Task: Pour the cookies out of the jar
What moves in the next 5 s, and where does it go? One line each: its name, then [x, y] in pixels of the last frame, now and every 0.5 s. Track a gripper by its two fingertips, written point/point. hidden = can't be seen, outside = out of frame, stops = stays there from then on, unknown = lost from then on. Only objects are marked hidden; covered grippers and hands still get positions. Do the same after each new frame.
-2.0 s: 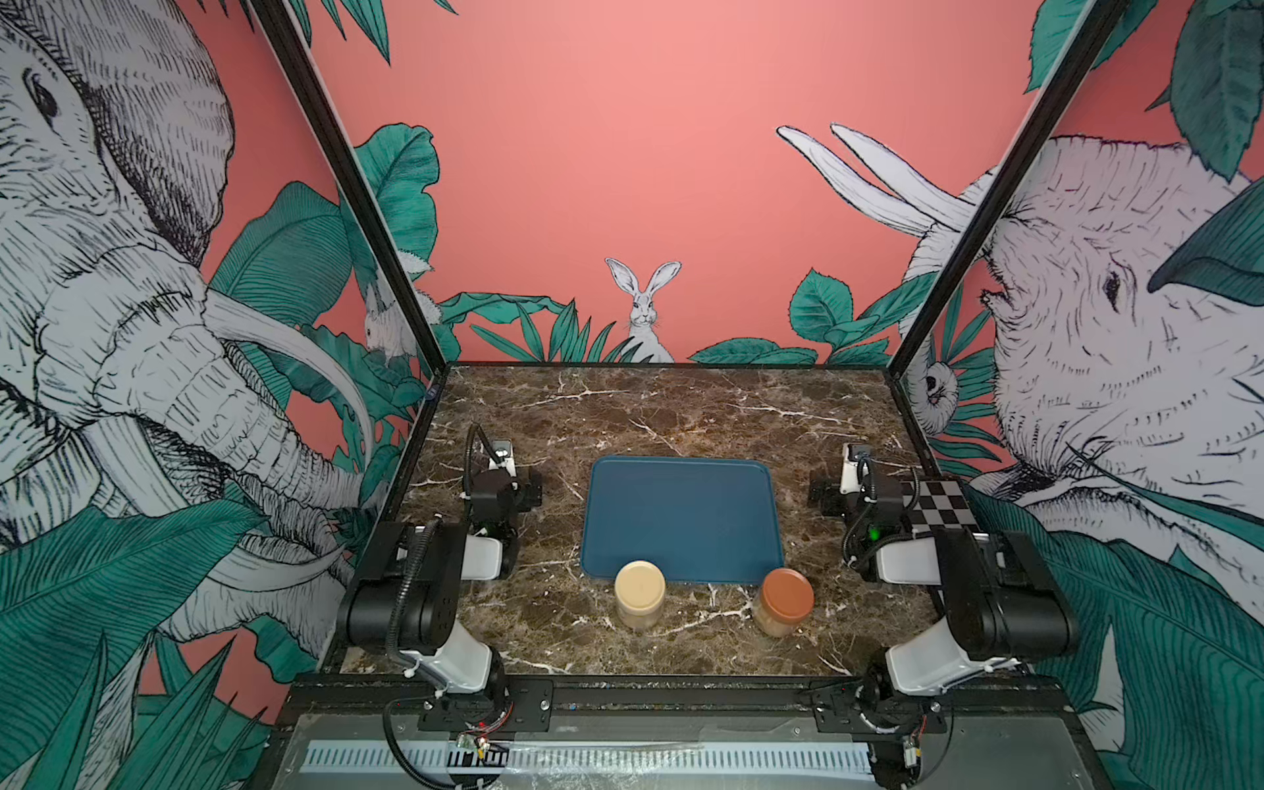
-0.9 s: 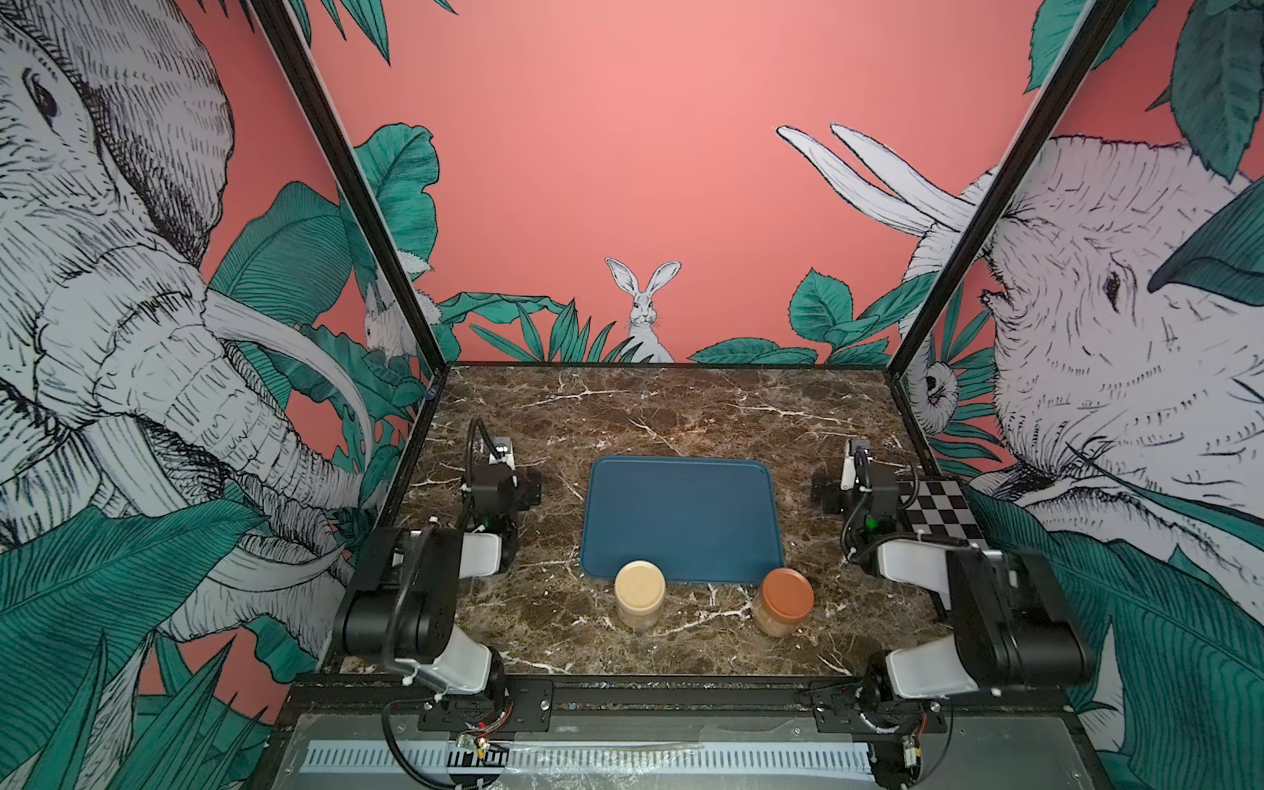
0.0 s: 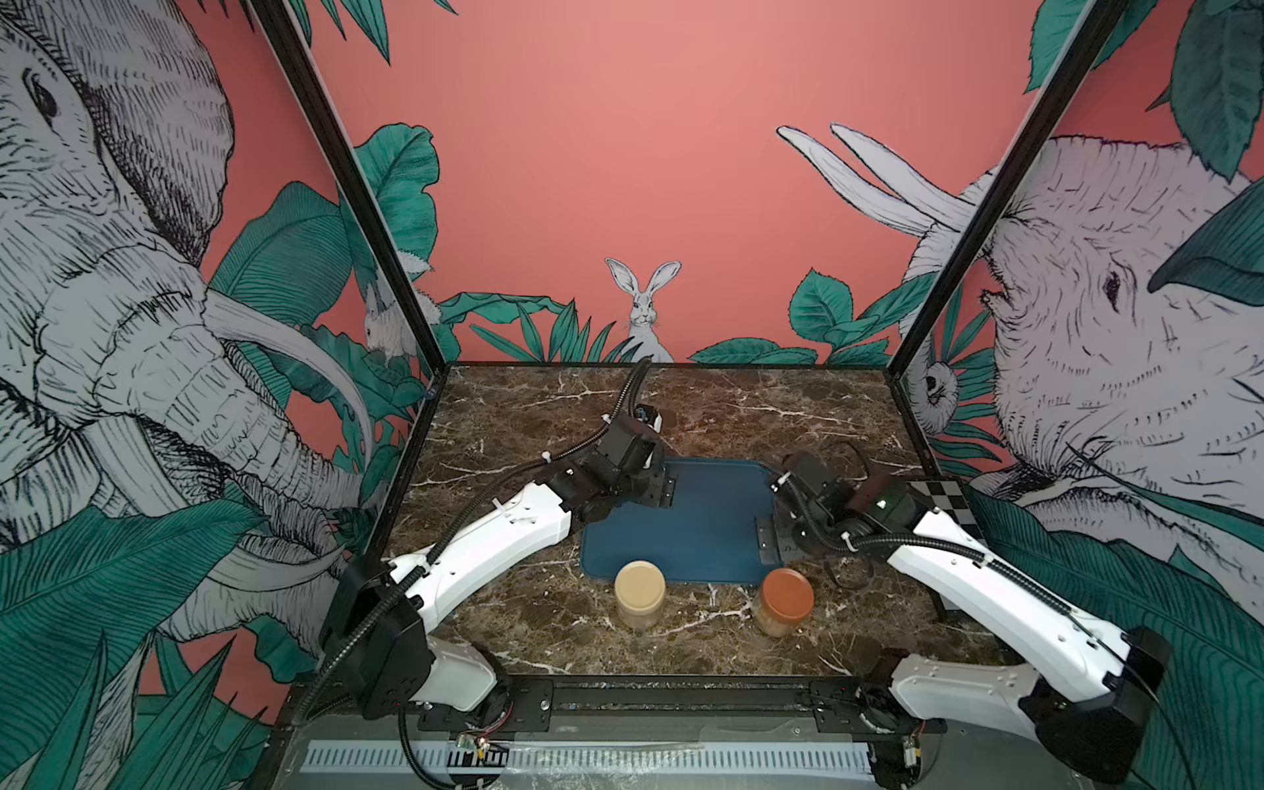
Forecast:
clear plastic jar: [780, 604] [780, 604] [780, 604] [780, 604] [739, 510] [721, 478] [701, 480] [693, 482] [691, 479] [688, 477] [682, 465]
red-brown jar lid: [786, 592] [786, 592] [786, 592] [786, 594] hidden [743, 470] [725, 472] [719, 468] [716, 466] [714, 463] [699, 445]
small yellow and brown cookies: [774, 616] [774, 616] [774, 616] [774, 616] [731, 513] [711, 482] [691, 484] [683, 486] [682, 482] [680, 479] [674, 471]
robot's left gripper: [634, 467]/[675, 477] [620, 474]/[662, 481] [623, 476]/[665, 482] [620, 476]/[670, 484] [636, 439]/[676, 447] [686, 465]/[714, 508] [691, 462]/[717, 508] [686, 468]/[711, 507] [682, 470]/[710, 502] [681, 468]/[708, 501] [677, 458]/[706, 492]
robot's right gripper: [760, 543]/[818, 538] [756, 596]/[814, 587] [756, 610]/[809, 601] [760, 610]/[810, 602] [727, 508]/[777, 506] [707, 470]/[749, 473] [687, 474]/[723, 480] [678, 467]/[709, 478] [675, 459]/[701, 476] [673, 458]/[700, 478] [684, 426]/[722, 444]

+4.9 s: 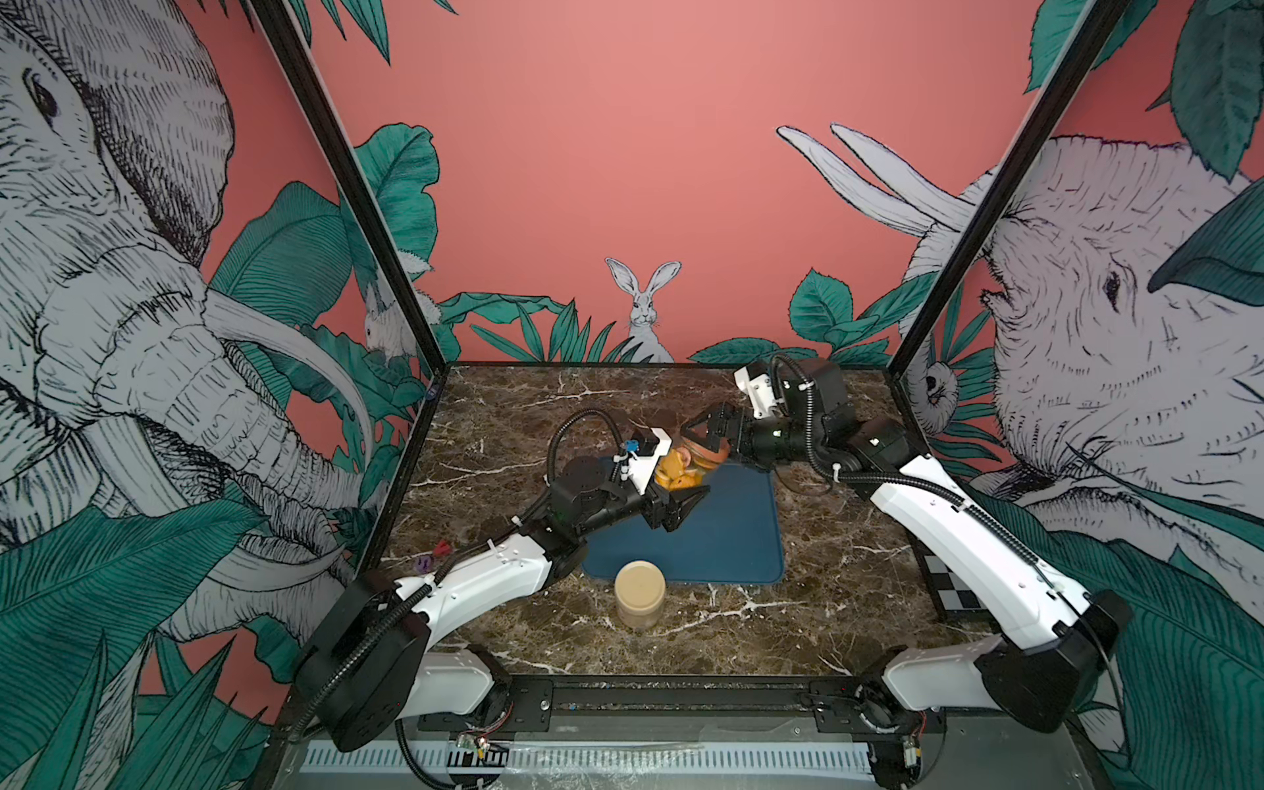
robot's left gripper: [680, 455]/[709, 489] [667, 459]/[699, 490] [666, 457]/[698, 488] [666, 457]/[698, 487] [679, 457]/[703, 481] [676, 450]/[707, 485] [658, 461]/[694, 495] stops
robot's right gripper: [680, 432]/[716, 449] [673, 423]/[714, 442] [667, 423]/[707, 446] [666, 425]/[702, 446] [667, 421]/[695, 433] [681, 407]/[721, 415] [667, 422]/[712, 444] [667, 426]/[712, 452] [663, 430]/[703, 456] [662, 431]/[699, 456] [655, 428]/[689, 450]

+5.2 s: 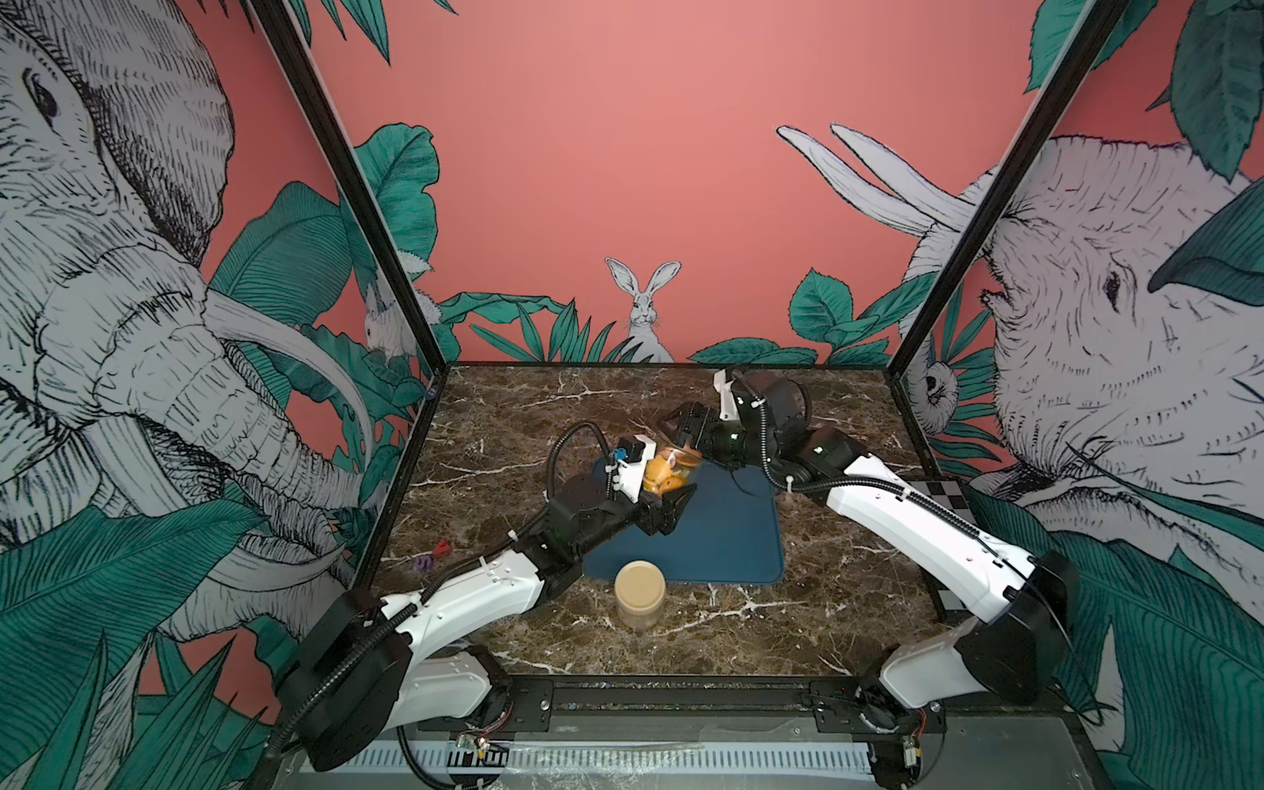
clear plastic jar: [668, 468] [681, 465] [692, 469] [700, 470] [706, 473] [703, 475] [686, 468] [679, 466] [675, 468] [675, 468] [700, 480]
red-brown jar lid: [679, 450] [693, 442] [705, 442] [715, 442] [726, 436] [749, 446] [785, 487] [806, 523] hidden [808, 551] [808, 549]
small yellow and brown cookies: [662, 474] [675, 473] [685, 478] [692, 478] [700, 481] [697, 483] [678, 476] [671, 474] [670, 474] [670, 474] [694, 485]
robot's left gripper: [661, 461]/[696, 487] [686, 465]/[706, 492] [694, 470]/[709, 500] [708, 473]/[717, 499] [717, 476]/[718, 500] [711, 484]/[718, 512] [684, 469]/[705, 502] [673, 469]/[698, 499] [671, 470]/[697, 498] [670, 470]/[697, 498] [693, 485]/[718, 517]
robot's right gripper: [656, 425]/[689, 443] [671, 433]/[694, 434] [682, 437]/[701, 437] [694, 436]/[708, 433] [705, 431]/[711, 428] [719, 419]/[734, 422] [778, 497]/[819, 513] [792, 522]/[835, 535] [790, 532]/[835, 545] [791, 530]/[842, 544] [832, 491]/[888, 509]

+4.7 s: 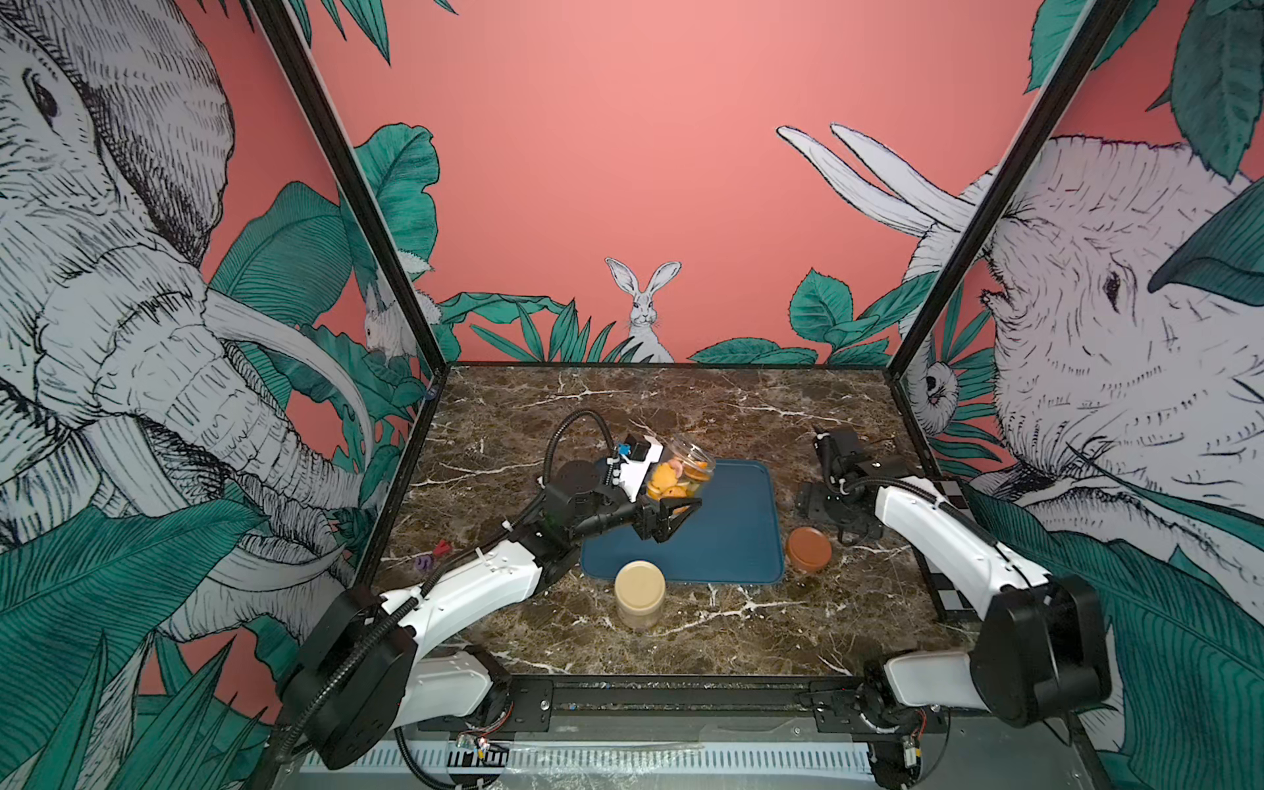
clear plastic jar: [679, 470] [713, 486] [717, 494] [720, 501] [720, 507] [721, 512] [722, 515] [727, 517] [725, 521] [720, 531] [719, 544]
small yellow and brown cookies: [673, 478] [707, 490] [714, 497] [719, 505] [723, 510] [729, 514] [729, 519] [732, 521] stops
robot's left gripper: [674, 473]/[700, 503] [703, 487]/[728, 518] [706, 505]/[730, 536] [702, 503]/[728, 533] [694, 511]/[722, 541] [692, 513]/[720, 545] [698, 528]/[734, 545] [726, 537]/[753, 513] [724, 547]/[750, 516] [708, 532]/[748, 540] [697, 523]/[725, 563]
robot's right gripper: [805, 511]/[858, 525] [833, 498]/[884, 516] [836, 521]/[886, 541] [838, 523]/[890, 544] [838, 526]/[890, 547] [837, 527]/[887, 548] [838, 523]/[889, 546] [842, 525]/[892, 548] stops

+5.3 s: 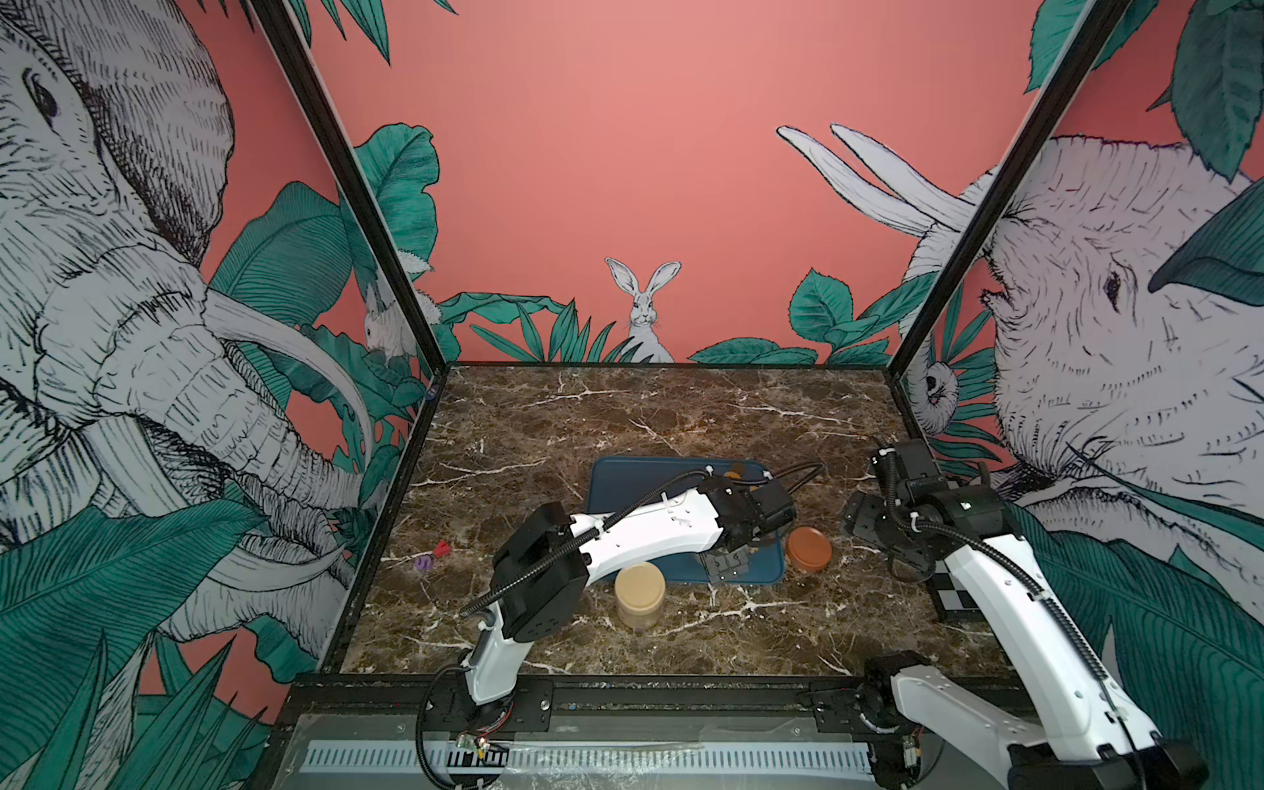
clear plastic jar: [723, 555] [717, 567] [711, 567] [711, 547] [715, 514] [714, 494] [707, 490] [709, 490] [709, 490] [709, 492] [697, 493]
robot's left gripper: [701, 518]/[718, 564] [701, 517]/[706, 566] [696, 521]/[701, 570] [692, 506]/[708, 554] [689, 486]/[725, 522] [685, 484]/[722, 518] [680, 487]/[719, 519] [683, 486]/[721, 519] [684, 487]/[722, 520] [684, 489]/[721, 522] [668, 491]/[703, 516]
robot's right gripper: [850, 522]/[902, 547] [852, 522]/[904, 547] [857, 522]/[908, 548] [854, 522]/[905, 549] [826, 546]/[874, 570] [806, 549]/[861, 568] [791, 550]/[844, 563] [788, 551]/[841, 563] [791, 549]/[844, 561] [793, 516]/[848, 528] [714, 477]/[752, 488]

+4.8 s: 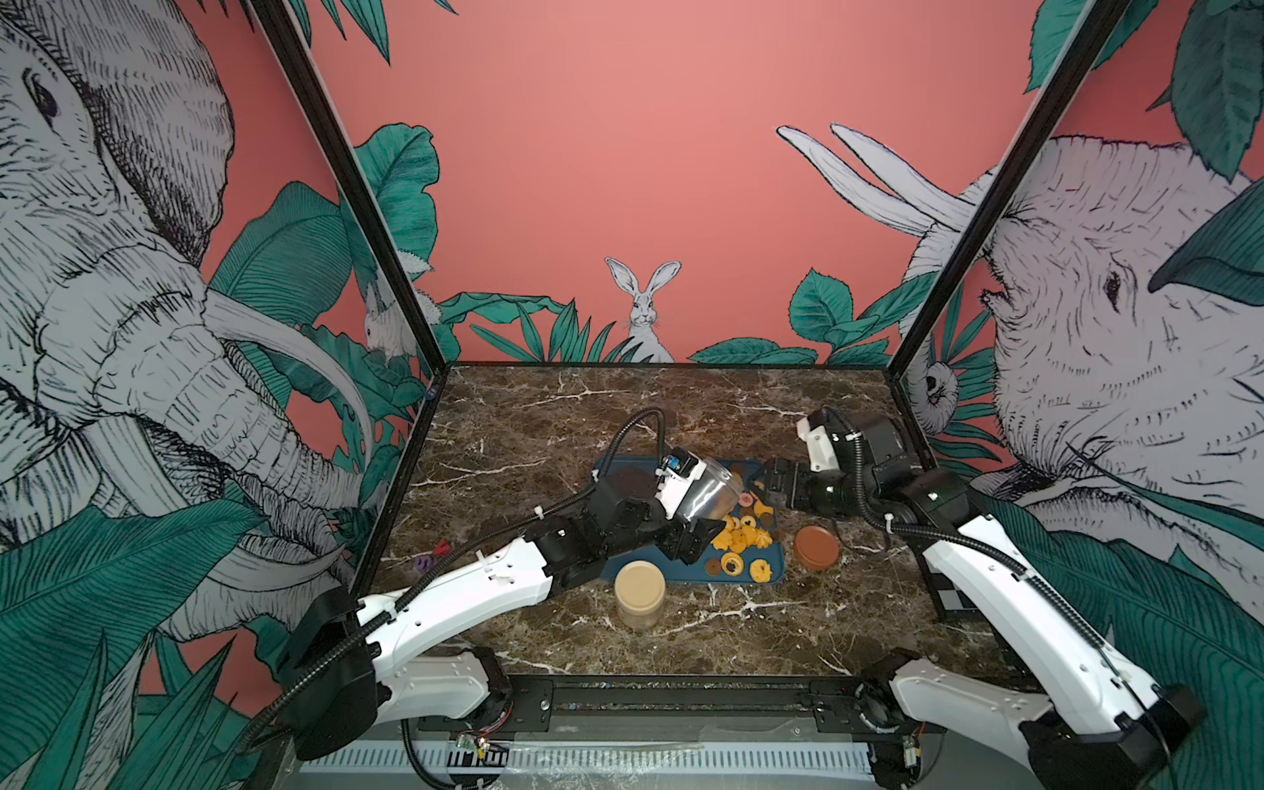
clear plastic jar: [705, 494] [680, 492] [677, 495] [679, 504] [745, 545] [793, 611] [783, 615] [785, 629] [792, 646] stops
robot's left gripper: [685, 490]/[721, 522] [666, 484]/[698, 508] [672, 488]/[702, 514] [672, 494]/[701, 521] [631, 479]/[676, 499] [617, 479]/[665, 494] stops
robot's right gripper: [747, 483]/[793, 494] [673, 474]/[707, 488] [657, 474]/[690, 489] [657, 481]/[689, 494] [722, 504]/[767, 508] [764, 595]/[810, 586] [754, 600]/[798, 591] [749, 587]/[800, 576] [737, 563]/[785, 553] [755, 599]/[812, 588] [763, 645]/[821, 636]

